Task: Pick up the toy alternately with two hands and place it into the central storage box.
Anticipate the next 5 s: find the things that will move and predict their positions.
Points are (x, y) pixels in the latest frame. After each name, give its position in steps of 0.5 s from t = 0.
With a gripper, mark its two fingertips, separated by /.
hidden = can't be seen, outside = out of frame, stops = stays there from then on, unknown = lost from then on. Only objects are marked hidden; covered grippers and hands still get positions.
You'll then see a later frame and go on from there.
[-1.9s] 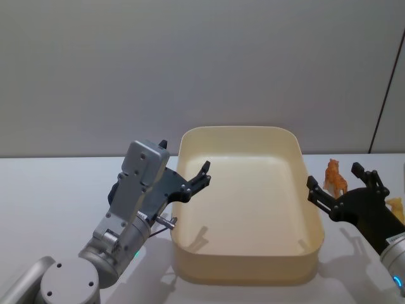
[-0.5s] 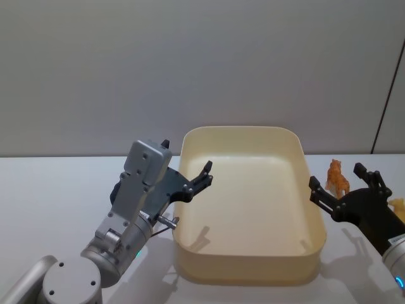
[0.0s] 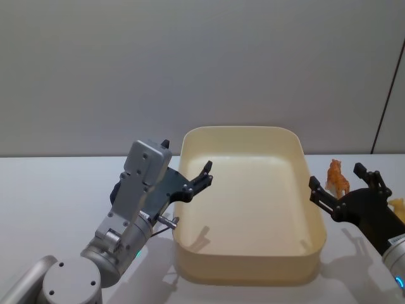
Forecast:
tan toy cow: (394, 226) (394, 226) (394, 226) (394, 226) (394, 226) (393, 225) (386, 219) (381, 211) (376, 189) (346, 186) (301, 201)
robot's right gripper: (311, 178)/(353, 164) (319, 181)/(362, 168) (356, 196)/(401, 186) (397, 206)/outside (392, 217)/outside (367, 220)/outside (368, 219)/(393, 215) (371, 214)/(384, 212) (371, 190)/(385, 186) (331, 168)/(344, 163) (281, 170)/(301, 160)

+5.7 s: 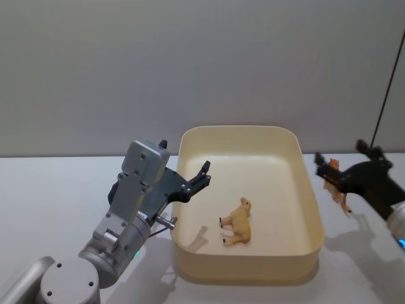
orange toy tiger: (336, 182) (336, 182) (336, 182) (336, 182) (336, 181) (333, 180) (339, 183) (361, 180) (359, 151) (318, 135) (263, 172)
robot's right gripper: (322, 153)/(362, 141) (373, 170)/outside (372, 182)/outside (345, 184)/(385, 177) (322, 185)/(358, 179) (320, 183)/(340, 180) (331, 185)/(342, 183) (360, 188)/(372, 186) (353, 154)/(366, 151) (308, 137)/(319, 133) (257, 146)/(277, 138)

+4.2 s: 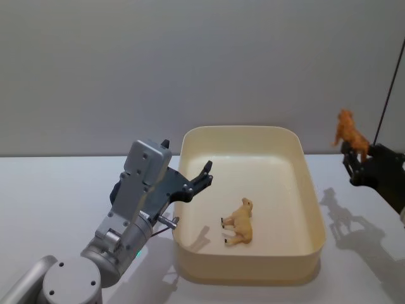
tan toy cow: (238, 223) (238, 223) (233, 230) stops
orange toy tiger: (352, 136) (295, 134) (242, 196) stops
robot's left gripper: (162, 144)/(203, 164) (162, 144)/(203, 164) (162, 144)/(203, 164) (162, 144)/(203, 164) (163, 144)/(203, 164) (165, 148)/(203, 167) (134, 158)/(173, 173) (102, 172)/(142, 179) (96, 182)/(134, 185) (100, 189)/(135, 191) (109, 192)/(129, 192)
robot's right gripper: (341, 141)/(353, 138) (284, 141)/(295, 137) (250, 148)/(276, 137) (282, 143)/(317, 131) (304, 139)/(341, 129) (311, 138)/(348, 128) stops

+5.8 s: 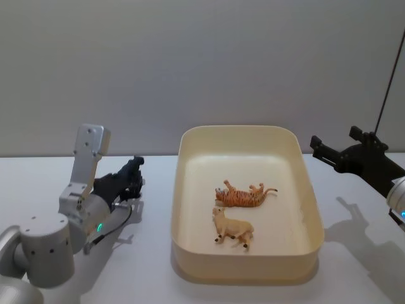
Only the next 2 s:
black toy bear: (130, 174) (163, 148) (195, 141) (211, 197) (194, 206)
robot's left gripper: (124, 174)/(135, 175) (153, 145)/(164, 148) (189, 125)/(200, 130) (221, 117)/(242, 131) (229, 113)/(259, 136)

